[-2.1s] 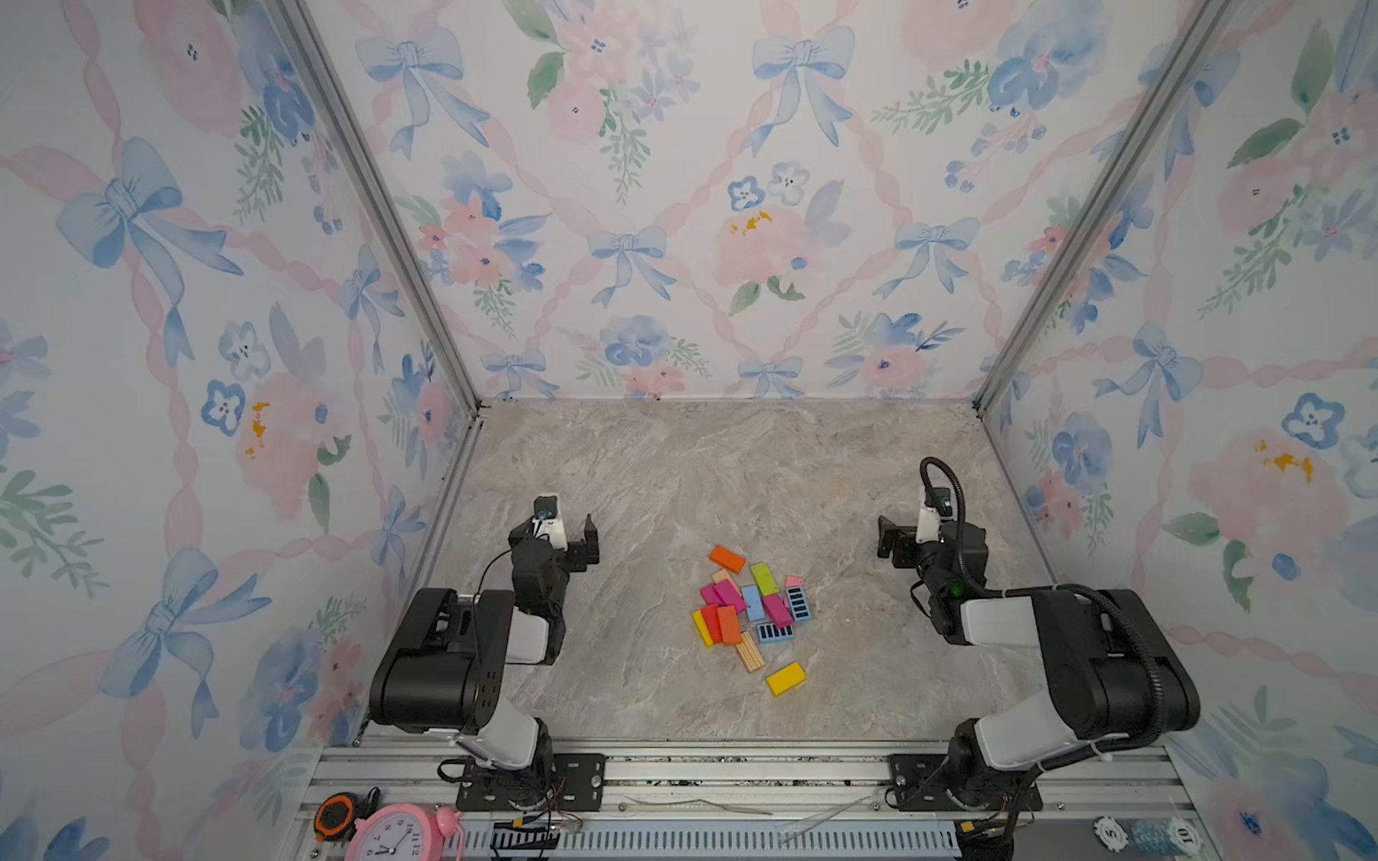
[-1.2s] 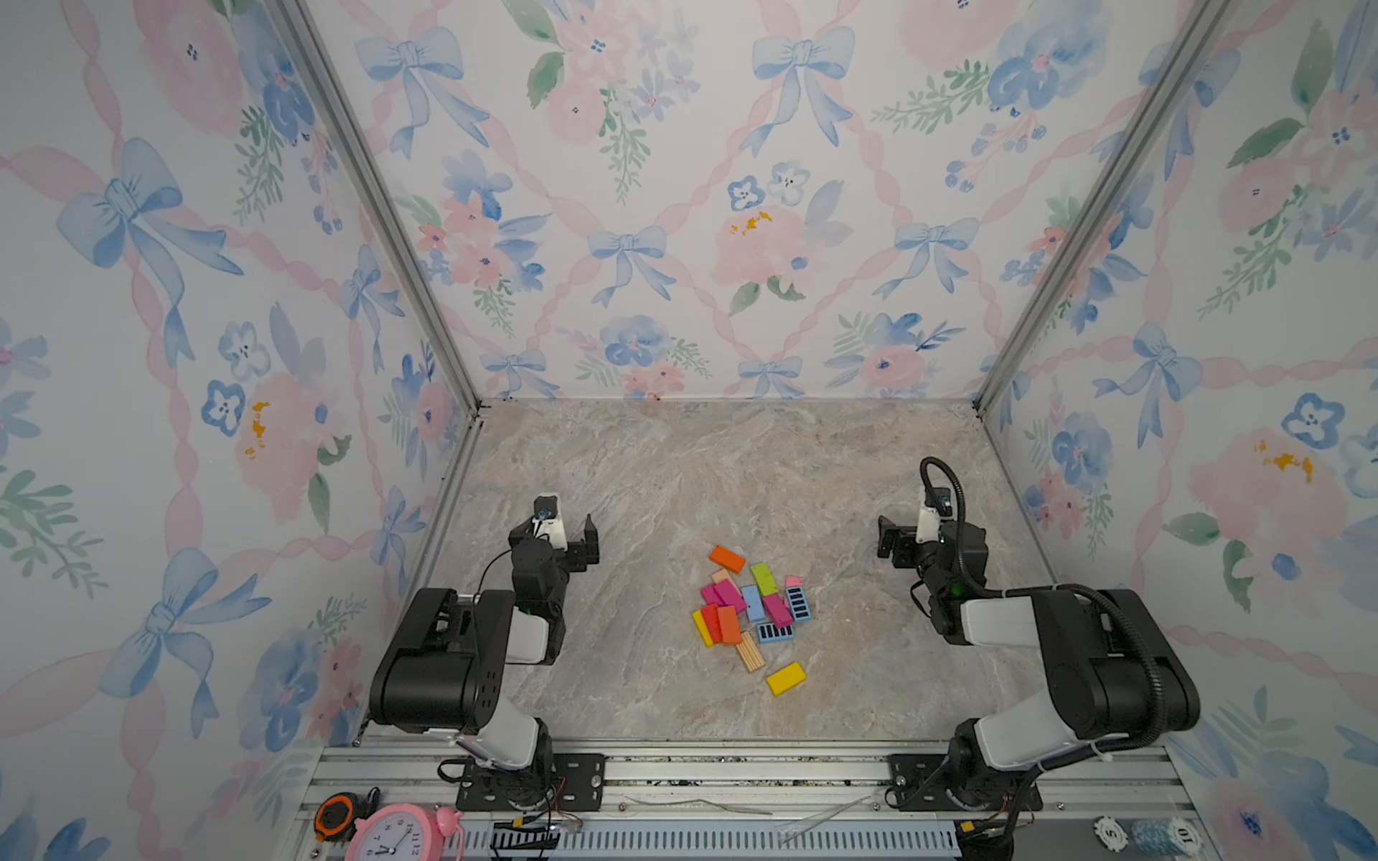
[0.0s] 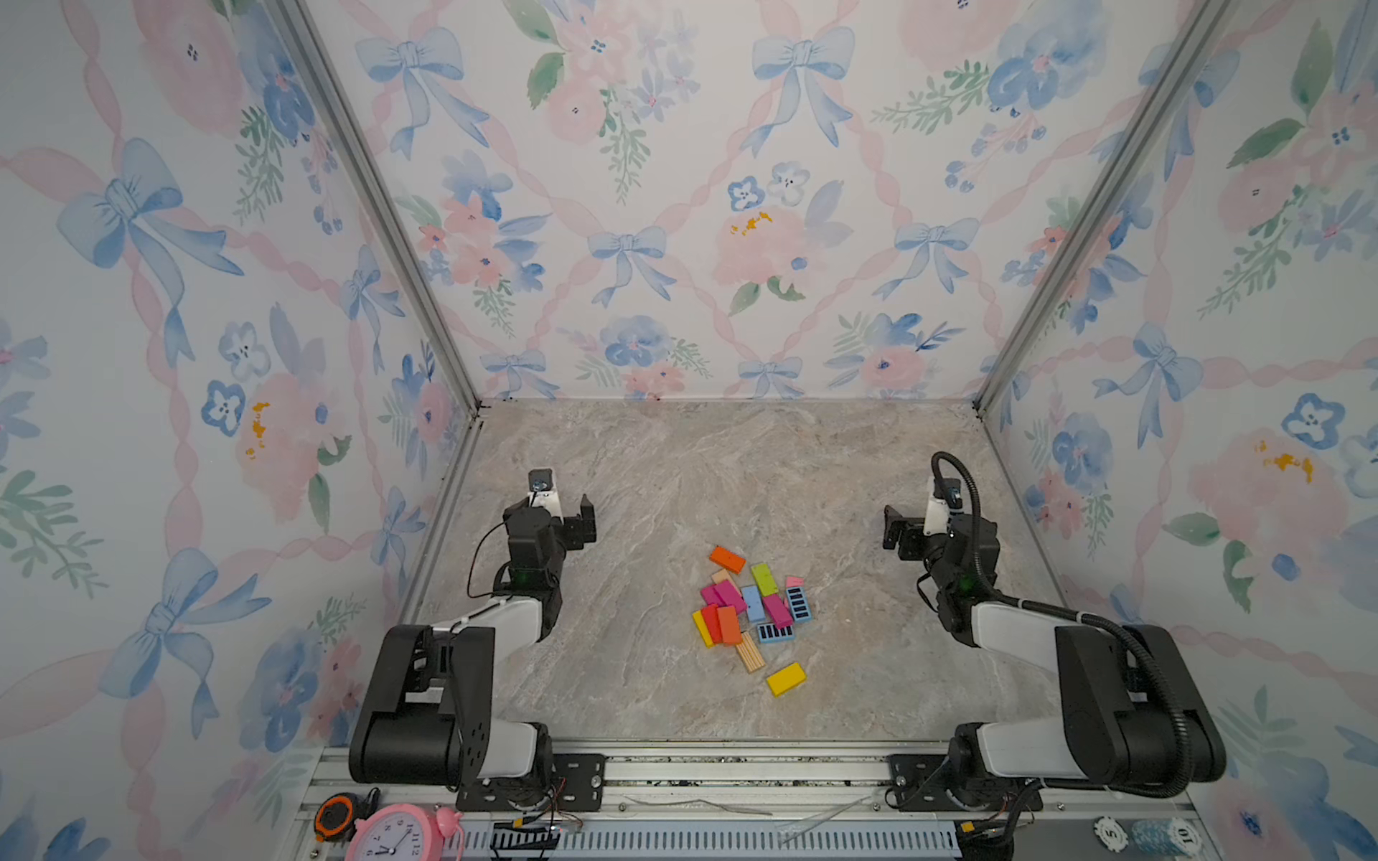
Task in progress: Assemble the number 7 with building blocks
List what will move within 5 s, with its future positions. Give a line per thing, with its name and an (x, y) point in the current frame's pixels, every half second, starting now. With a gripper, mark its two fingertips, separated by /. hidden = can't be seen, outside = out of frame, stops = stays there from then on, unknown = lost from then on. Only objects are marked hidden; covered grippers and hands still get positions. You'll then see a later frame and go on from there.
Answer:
red-orange block: (730, 624) (730, 624) (730, 624) (730, 624) (730, 624) (730, 624) (755, 627) (780, 629) (795, 631) stops
magenta block: (777, 609) (777, 609) (777, 609) (777, 609) (777, 609) (777, 609) (798, 605) (819, 601) (831, 598) stops
light pink block: (795, 590) (795, 590) (795, 590) (795, 590) (795, 590) hidden hidden hidden hidden hidden (823, 575)
ribbed blue block: (773, 631) (773, 631) (773, 631) (773, 631) (773, 631) (773, 631) (797, 633) (821, 636) (835, 637) stops
ribbed blue block: (799, 605) (799, 605) (799, 605) (799, 605) (799, 605) (799, 605) hidden hidden hidden hidden (876, 577)
robot's left gripper: (532, 500)/(586, 498) (524, 482)/(576, 467) (546, 498)/(596, 479) (597, 539)/(645, 526) (642, 593)/(690, 588) (639, 603)/(687, 596) (621, 613)/(668, 603) stops
robot's right gripper: (889, 504)/(939, 504) (925, 463)/(973, 478) (897, 473)/(938, 489) (832, 526)/(876, 529) (810, 573)/(855, 573) (735, 611)/(769, 601) (708, 622)/(733, 612) (739, 620)/(766, 612) (729, 598)/(757, 590) (714, 562)/(742, 554) (713, 563)/(738, 553)

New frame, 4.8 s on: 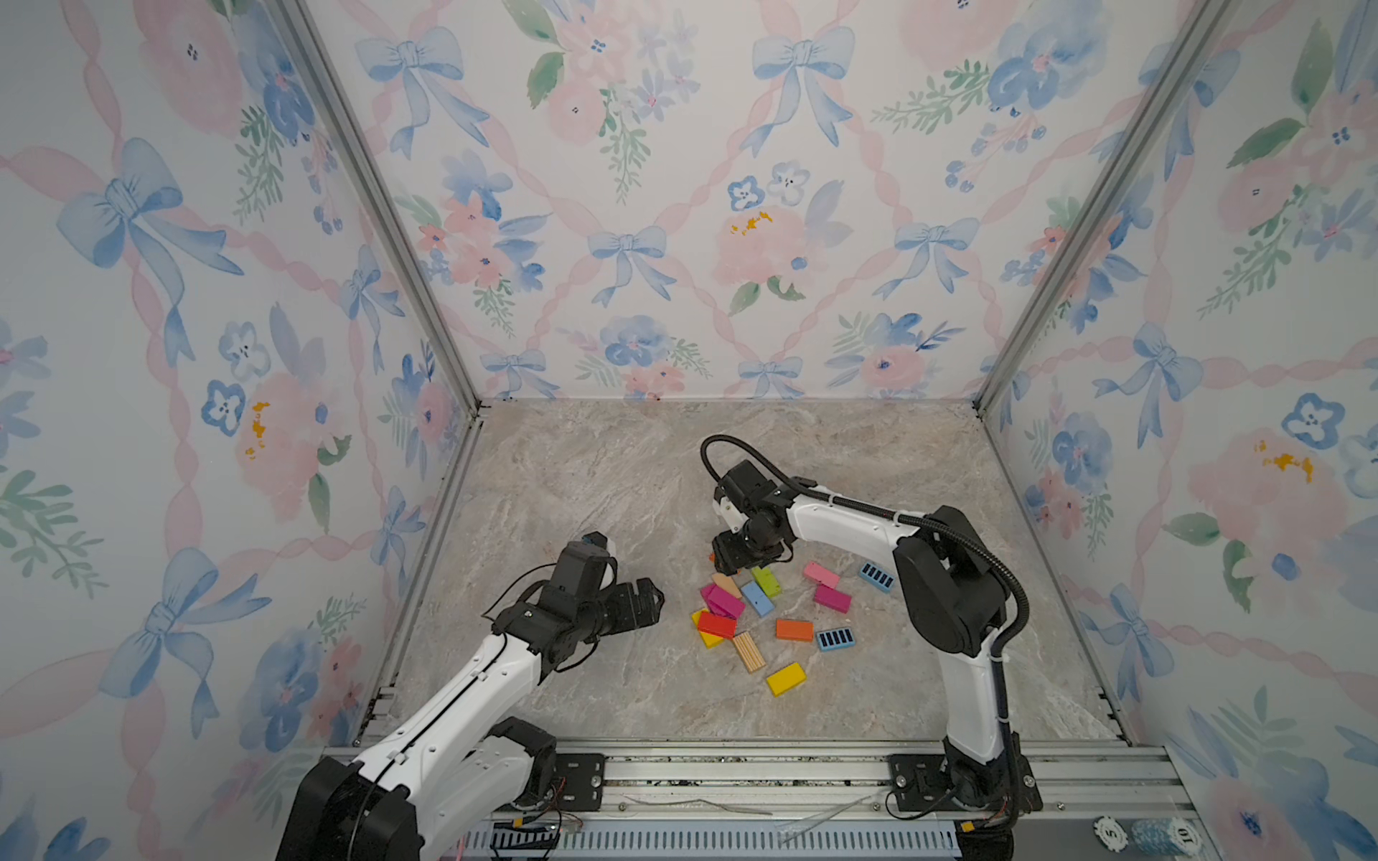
orange block: (728, 557) (729, 555) (714, 547) (673, 531) (641, 532) stops
robot's left gripper: (615, 611)/(662, 599) (615, 610)/(661, 598) (616, 611)/(662, 599) (586, 574)/(626, 560) (577, 581)/(616, 566) (578, 585)/(617, 569) (578, 585)/(617, 569) (578, 586)/(617, 569) (575, 574)/(615, 559) (599, 583)/(641, 570) (641, 601)/(689, 597)
robot's right gripper: (717, 565)/(743, 556) (712, 557)/(735, 547) (728, 553)/(738, 546) (701, 529)/(709, 519) (632, 533)/(634, 520) (636, 542)/(637, 529) (638, 545)/(642, 523) (636, 550)/(648, 508) (637, 489)/(659, 446) (760, 422)/(793, 418) (768, 530)/(811, 518)

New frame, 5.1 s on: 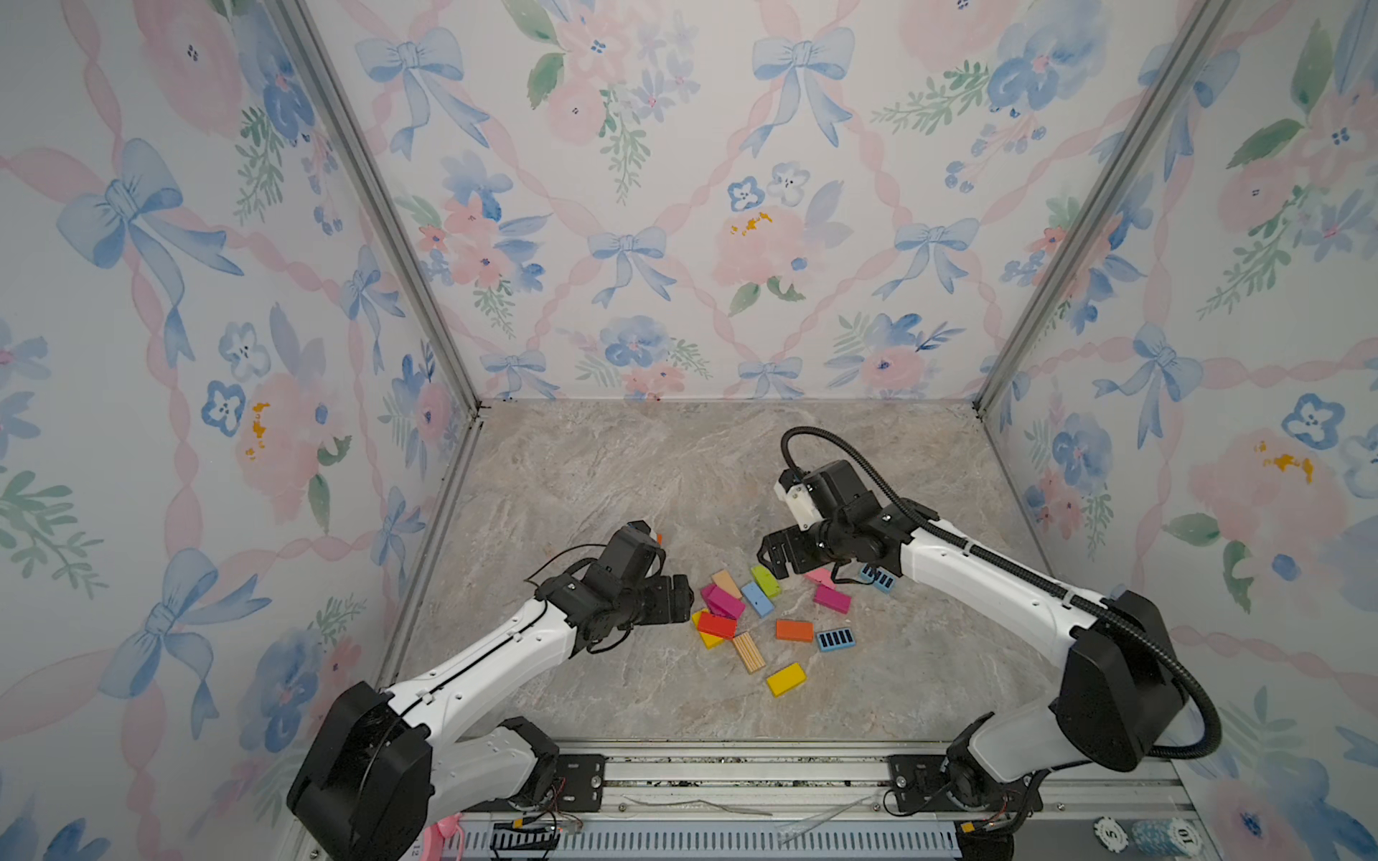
lime green block: (767, 579) (767, 579) (767, 579) (768, 579) (769, 579) (769, 561) (726, 512) hidden hidden hidden hidden
robot's left gripper: (645, 602)/(692, 597) (644, 602)/(690, 596) (637, 607)/(682, 598) (637, 609)/(682, 601) (633, 606)/(678, 596) (622, 599)/(663, 584) (590, 594)/(624, 569) (584, 593)/(617, 567) stops
robot's right gripper: (761, 554)/(804, 538) (759, 584)/(794, 570) (754, 575)/(785, 565) (759, 577)/(784, 569) (763, 573)/(777, 569) (773, 554)/(786, 550) (704, 526)/(709, 512) (683, 556)/(684, 543) (673, 554)/(676, 541) stops

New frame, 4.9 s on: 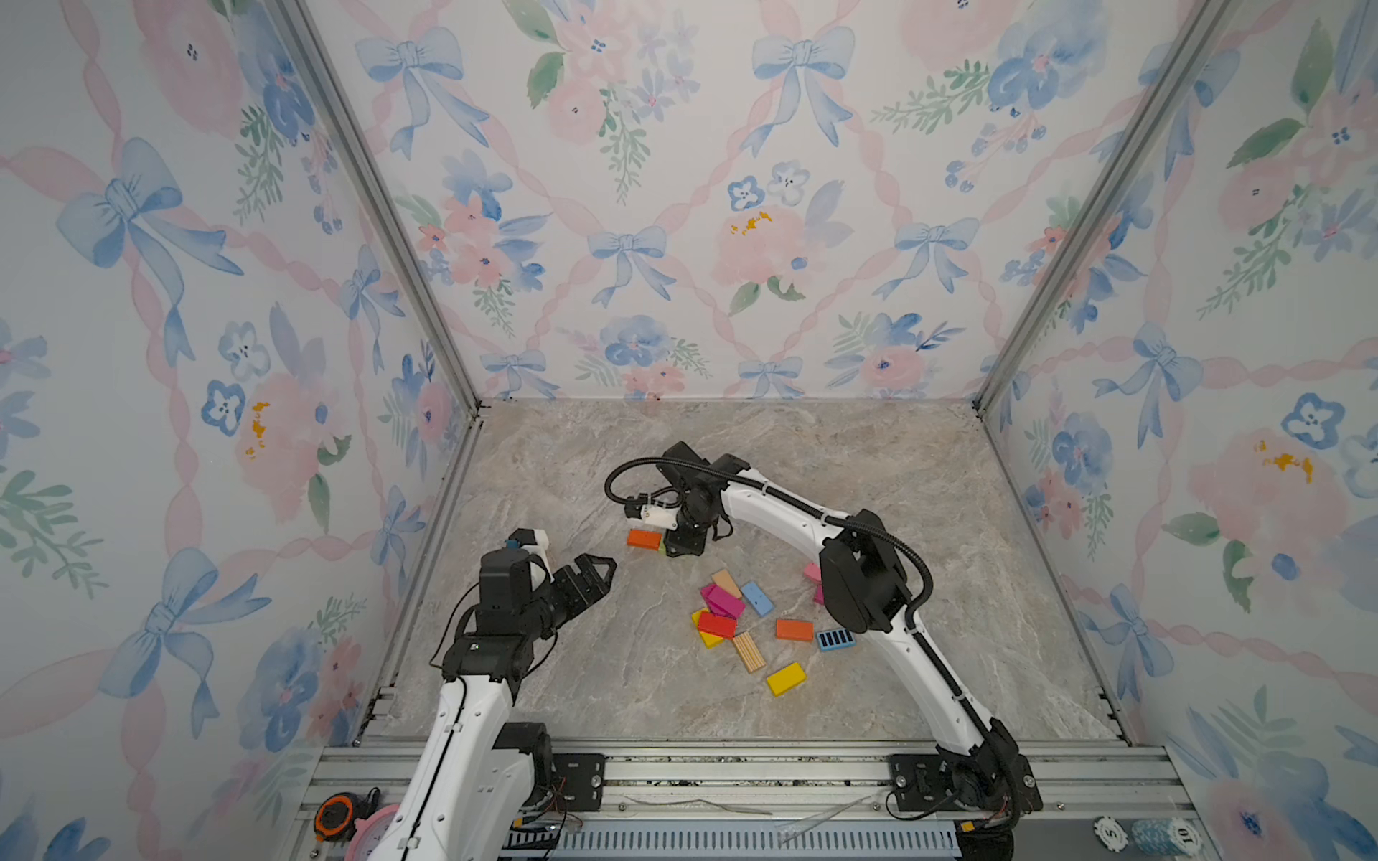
smooth light blue block: (756, 598) (756, 598) (756, 598) (756, 598) (756, 598) (756, 598) hidden hidden hidden (697, 584) (702, 604)
robot's left gripper: (580, 589)/(613, 564) (580, 589)/(614, 564) (580, 589)/(614, 564) (580, 589)/(614, 564) (595, 595)/(627, 571) (644, 615)/(684, 602) (644, 613)/(682, 598) (642, 616)/(682, 602) (636, 613)/(675, 598) (594, 588)/(631, 571) (594, 600)/(632, 579)
robot's right gripper: (670, 549)/(673, 537) (668, 547)/(671, 535) (665, 548)/(671, 521) (668, 554)/(681, 514) (723, 453)/(761, 438) (758, 579)/(796, 567) (751, 605)/(784, 588) (750, 601)/(775, 587) (755, 584)/(761, 581) (659, 610)/(665, 609) (714, 601)/(719, 601)

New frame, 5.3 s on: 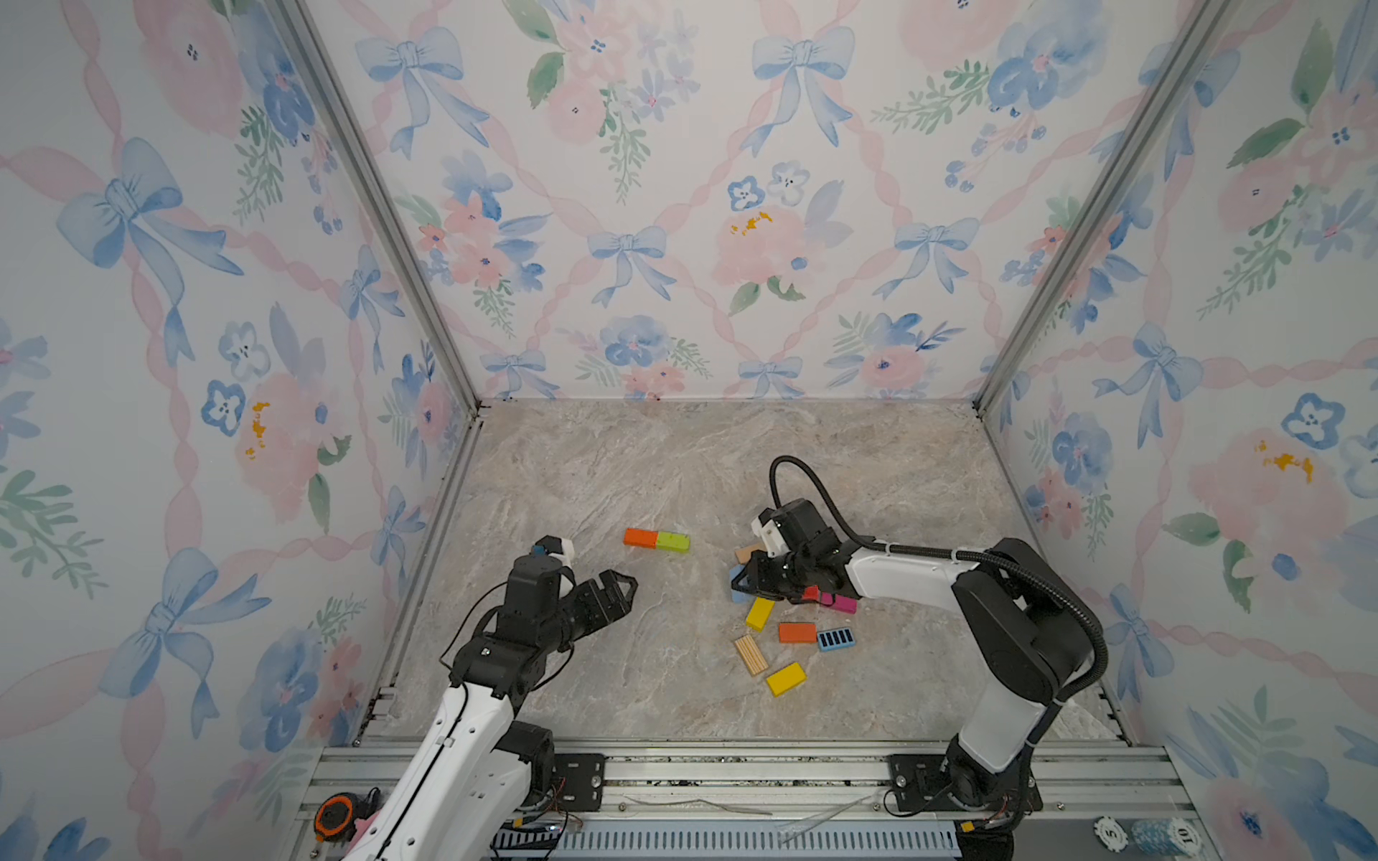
smooth light blue block: (741, 579) (712, 584) (684, 589) hidden hidden hidden hidden (672, 577) (672, 577) hidden hidden
robot's left gripper: (596, 605)/(635, 583) (598, 605)/(637, 583) (619, 600)/(661, 587) (659, 596)/(696, 597) (665, 595)/(695, 598) (672, 593)/(686, 595) (671, 579)/(685, 582) stops
robot's right gripper: (733, 583)/(737, 584) (675, 592)/(679, 594) (677, 580)/(705, 593) (808, 513)/(837, 527) (822, 553)/(848, 567) stops

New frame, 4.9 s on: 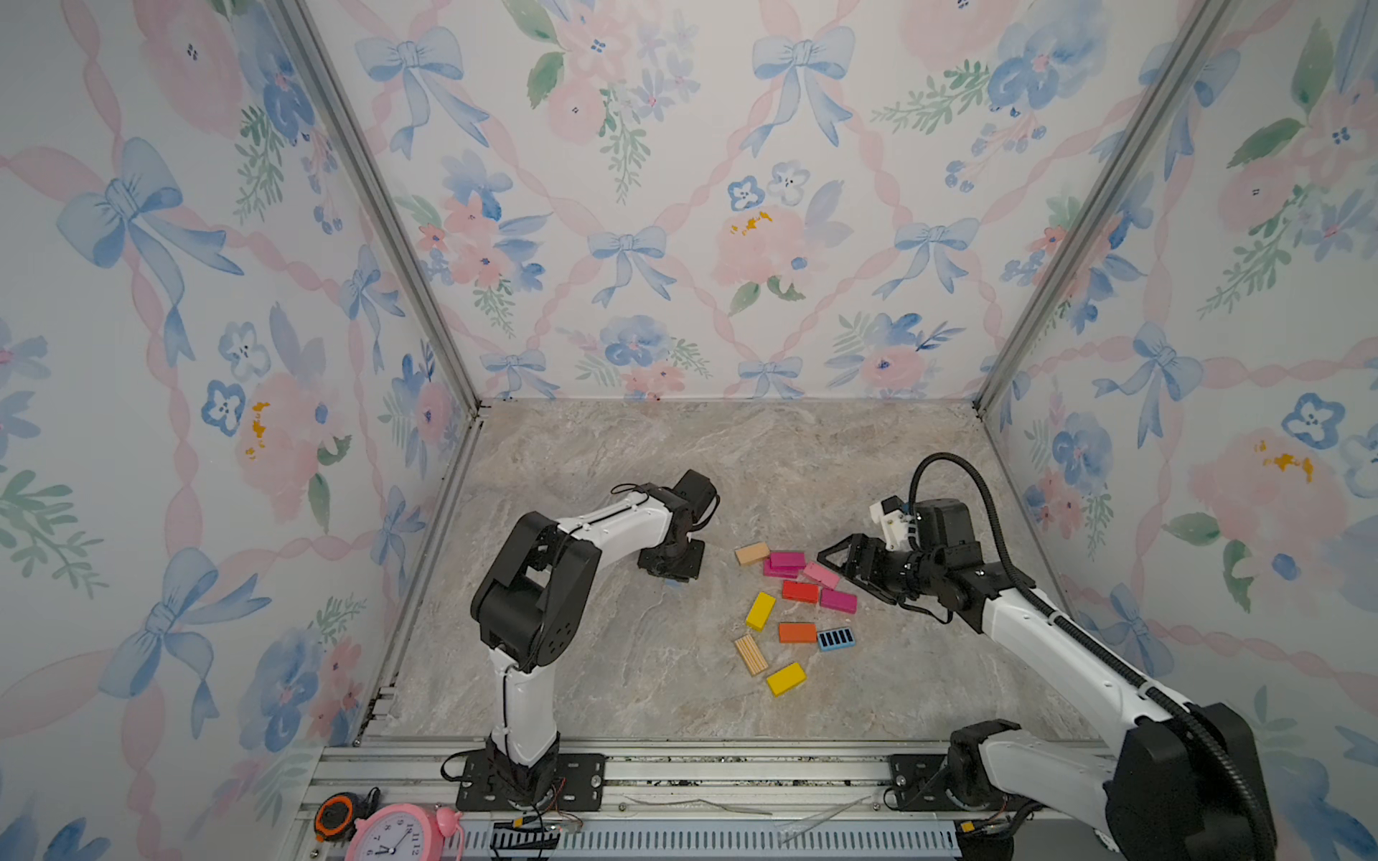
robot's left gripper: (669, 574)/(682, 576) (664, 572)/(688, 577) (664, 556)/(693, 560) (664, 583)/(695, 582) (666, 608)/(699, 605) (674, 595)/(707, 592) (675, 591)/(707, 588) (677, 588)/(709, 586) (685, 590)/(717, 589) (735, 582)/(768, 592) (747, 604)/(778, 621)
robot's right gripper: (821, 556)/(846, 571) (821, 555)/(846, 570) (822, 555)/(847, 569) (824, 560)/(854, 573) (823, 562)/(853, 575) (822, 561)/(851, 574) (819, 561)/(849, 574) (818, 559)/(847, 572) (817, 560)/(847, 573) (842, 550)/(871, 565) (848, 555)/(876, 571)

